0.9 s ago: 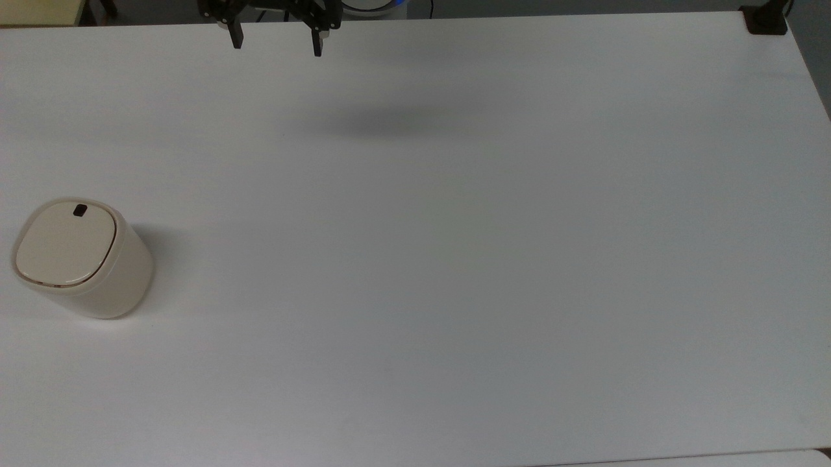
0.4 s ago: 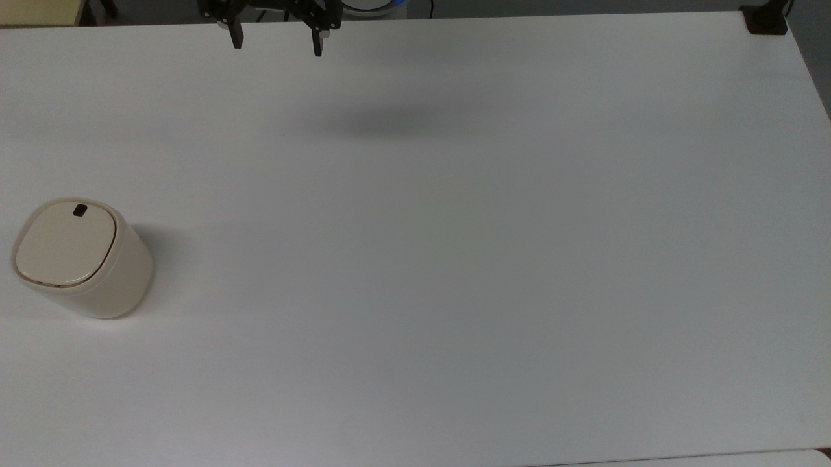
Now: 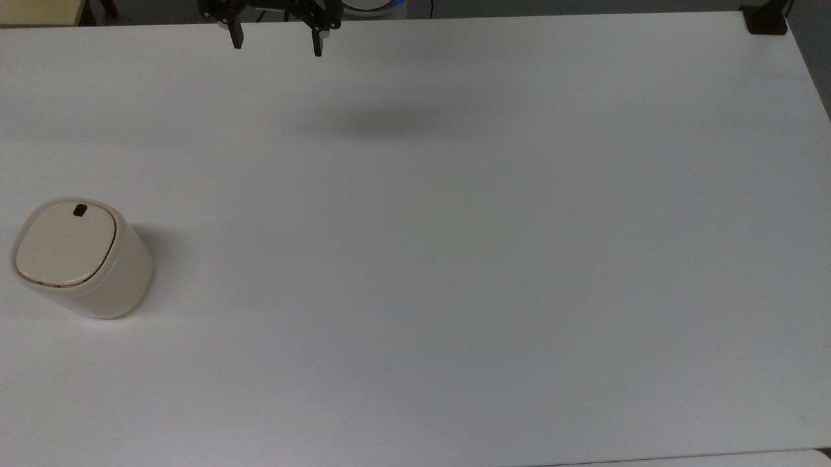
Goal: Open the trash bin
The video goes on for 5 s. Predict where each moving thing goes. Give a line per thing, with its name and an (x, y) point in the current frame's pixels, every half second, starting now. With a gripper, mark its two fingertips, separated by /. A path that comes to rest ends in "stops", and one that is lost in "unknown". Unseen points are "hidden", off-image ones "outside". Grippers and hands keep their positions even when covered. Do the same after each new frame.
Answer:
white trash bin lid: (65, 243) (65, 243) (65, 243) (65, 243) (65, 243) (65, 243) (66, 244) (63, 242) (47, 251) (36, 258) (36, 258)
gripper: (242, 45)/(314, 51) (235, 46)/(308, 50) (179, 54)/(251, 59) (103, 134)/(116, 139) (65, 194)/(66, 194) (72, 218)/(72, 218) (74, 226)/(74, 226) (74, 226)/(75, 227) (45, 187)/(45, 187) (126, 135)/(126, 136) (251, 70)/(252, 71)

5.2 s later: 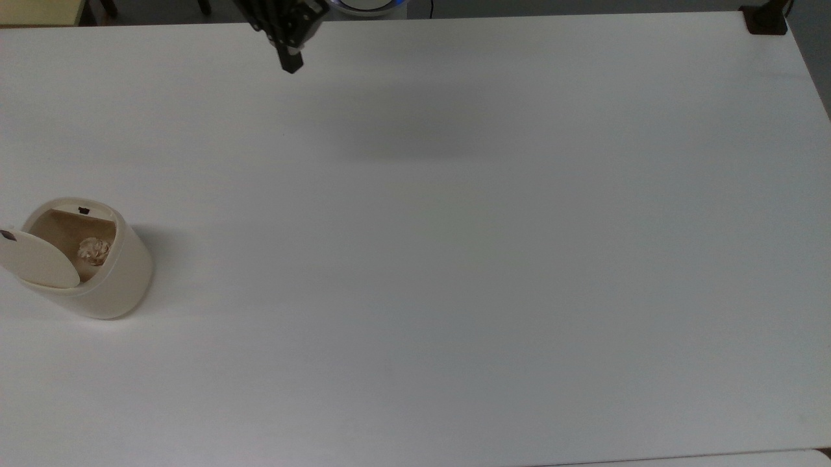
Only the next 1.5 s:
gripper: (291, 67)/(293, 68) (298, 70)/(311, 71) (249, 55)/(320, 59) (252, 39)/(325, 42)

